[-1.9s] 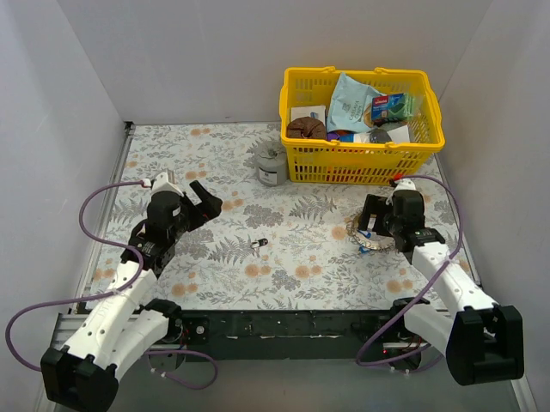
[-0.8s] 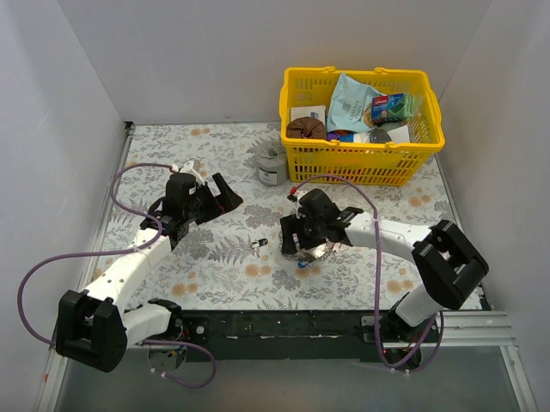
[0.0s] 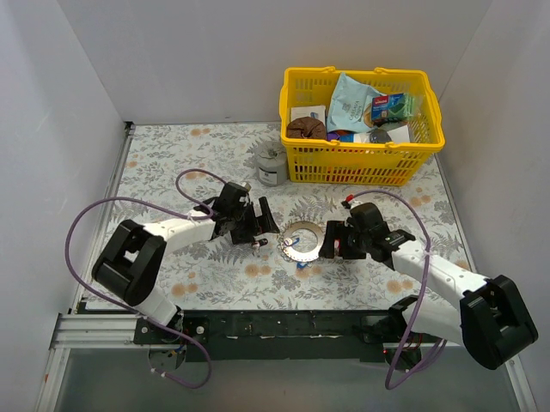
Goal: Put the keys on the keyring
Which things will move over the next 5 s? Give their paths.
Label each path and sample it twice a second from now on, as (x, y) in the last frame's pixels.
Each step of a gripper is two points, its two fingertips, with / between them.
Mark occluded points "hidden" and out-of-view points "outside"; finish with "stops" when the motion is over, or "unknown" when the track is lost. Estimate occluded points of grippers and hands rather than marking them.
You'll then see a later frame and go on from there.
key with black tag: (259, 245) (263, 255) (266, 261) stops
robot's left gripper: (254, 239)/(279, 230) (263, 240)/(288, 232) (266, 247)/(288, 240) (271, 225)/(293, 220) (269, 227)/(290, 223) (269, 227)/(288, 224) (275, 227)/(286, 225) (275, 230)/(281, 229) (274, 236)/(280, 235) (278, 246)/(284, 244) (278, 246)/(284, 244)
robot's right gripper: (319, 253)/(340, 254) (303, 249)/(320, 252) (304, 245)/(323, 248) (310, 245)/(329, 248) (309, 240)/(327, 242) (308, 238)/(326, 240) (307, 243)/(323, 245) (304, 240)/(319, 242) (302, 231)/(318, 232) stops

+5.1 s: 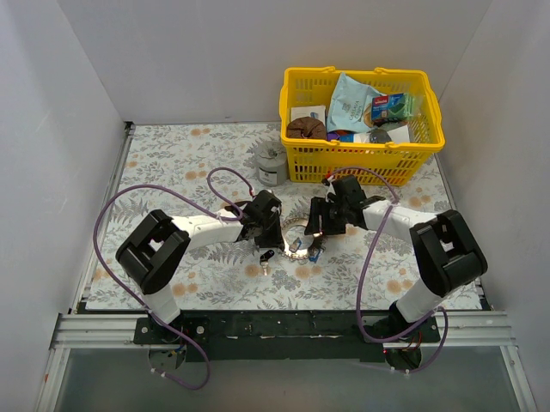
large metal keyring with tagged keys: (299, 238) (300, 240) (296, 240) (295, 240) (293, 241) (290, 242) (284, 245) stops
robot's left gripper: (278, 246)/(284, 244) (277, 246)/(284, 245) (264, 247)/(283, 243) (259, 234)/(280, 230) (261, 232)/(279, 227) (266, 232)/(281, 227) (270, 226)/(282, 223) (271, 218)/(284, 216) (259, 203)/(280, 200) (262, 215)/(284, 214) (282, 219)/(300, 221)
robot's right gripper: (304, 233)/(320, 234) (305, 237)/(322, 238) (303, 228)/(321, 229) (309, 226)/(325, 228) (309, 231)/(325, 233) (306, 239)/(318, 239) (306, 253)/(310, 253) (304, 262)/(311, 261) (307, 246)/(322, 244) (322, 229)/(338, 229) (319, 231)/(333, 230)

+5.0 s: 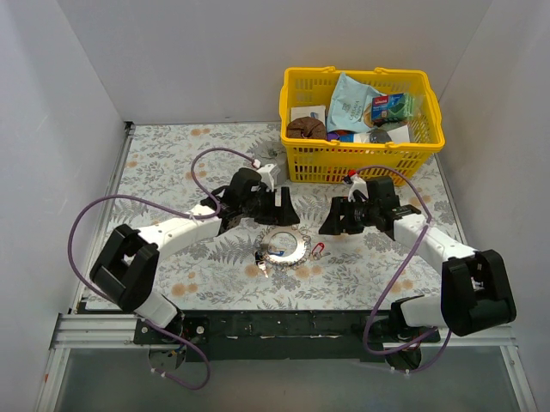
robot's left gripper: (280, 218)/(299, 220) (293, 226)/(310, 228) (299, 232)/(311, 233) (297, 232)/(310, 232) (290, 231)/(303, 231) (288, 231)/(301, 231) (286, 231)/(299, 231) (285, 231)/(299, 231) (283, 232)/(297, 233) (290, 233)/(303, 235) (293, 238)/(303, 239)
robot's right gripper: (319, 231)/(333, 230) (318, 233)/(329, 232) (316, 234)/(326, 233) (307, 234)/(316, 232) (306, 233)/(314, 232) (306, 236)/(310, 236) (307, 232)/(307, 232) (308, 236)/(314, 235) (308, 235)/(314, 233) (309, 244)/(315, 243) (305, 249)/(311, 247)

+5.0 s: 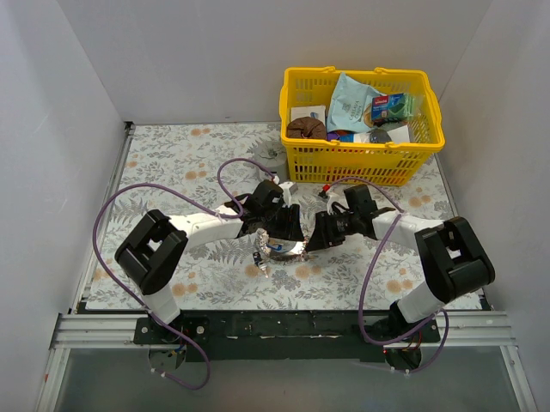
robot's left gripper: (293, 238)/(303, 239) (291, 241)/(302, 242) (285, 226)/(297, 225) (278, 225)/(290, 222) (276, 229)/(288, 226) (276, 229)/(288, 226) (275, 231)/(287, 227) (275, 232)/(287, 228) (273, 229)/(287, 225) (272, 212)/(288, 209) (271, 212)/(287, 209)
robot's right gripper: (305, 249)/(311, 247) (303, 242)/(310, 240) (306, 223)/(313, 221) (307, 232)/(314, 231) (301, 240)/(307, 239) (297, 248)/(304, 245) (294, 241)/(302, 235) (304, 230)/(312, 226) (301, 238)/(307, 235) (302, 241)/(304, 241) (304, 234)/(304, 234)

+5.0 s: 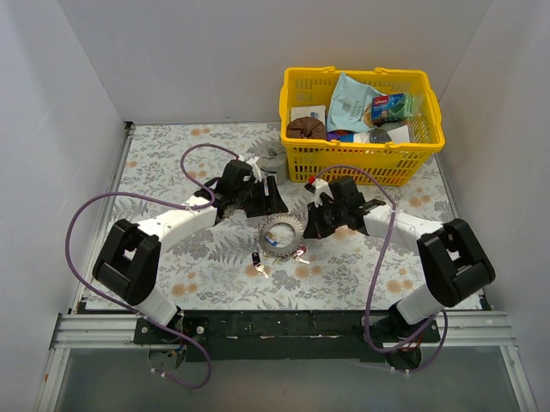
robot's left gripper: (271, 212)/(287, 209) (271, 212)/(287, 210) (272, 214)/(288, 211) (273, 215)/(288, 213) (272, 217)/(288, 214) (272, 220)/(288, 217) (275, 222)/(291, 220) (276, 223)/(292, 222) (277, 225)/(292, 224) (279, 225)/(294, 224) (293, 240)/(306, 240)
robot's right gripper: (304, 235)/(304, 235) (304, 238)/(311, 234) (308, 235)/(315, 233) (305, 241)/(310, 240) (306, 242)/(306, 242) (304, 235)/(304, 235) (305, 239)/(312, 237) (303, 241)/(308, 240) (304, 242)/(304, 242) (303, 246)/(312, 242) (307, 243)/(312, 242)

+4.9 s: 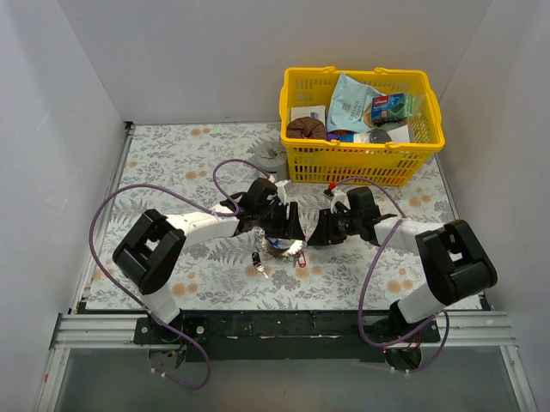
robot's left gripper: (291, 237)/(304, 238) (299, 245)/(309, 246) (303, 252)/(310, 253) (299, 242)/(308, 243) (290, 231)/(301, 232) (289, 232)/(299, 232) (289, 232)/(300, 233) (291, 235)/(300, 236) (293, 238)/(301, 239) (290, 234)/(298, 235) (288, 233)/(297, 234)
robot's right gripper: (307, 242)/(313, 241) (305, 243)/(308, 242) (304, 239)/(306, 239) (303, 236)/(303, 236) (299, 233)/(305, 233) (298, 235)/(301, 235) (298, 237)/(298, 237) (296, 233)/(296, 233) (295, 234)/(295, 234) (296, 236)/(296, 236) (302, 249)/(306, 248)

